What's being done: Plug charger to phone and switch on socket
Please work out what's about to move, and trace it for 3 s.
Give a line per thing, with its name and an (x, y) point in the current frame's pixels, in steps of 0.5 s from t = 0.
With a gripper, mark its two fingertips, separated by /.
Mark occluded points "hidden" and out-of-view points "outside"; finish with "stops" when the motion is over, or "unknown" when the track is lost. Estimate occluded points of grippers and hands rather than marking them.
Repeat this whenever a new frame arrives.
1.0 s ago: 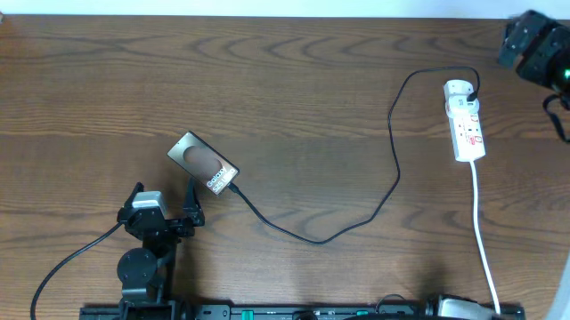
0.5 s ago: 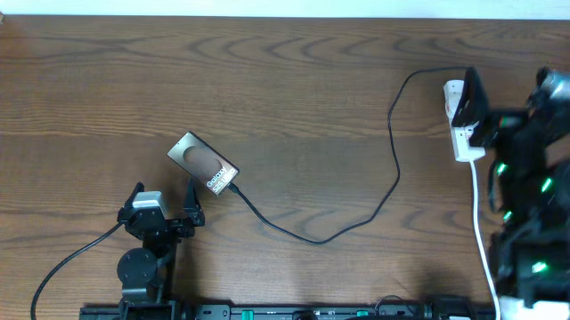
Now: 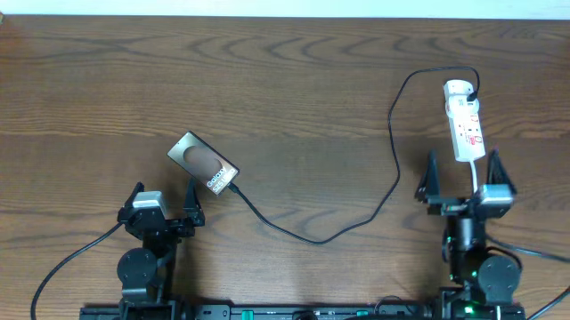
robot's right gripper: (430, 154)/(488, 152) (417, 175)/(467, 175) (416, 182)/(466, 182) stops

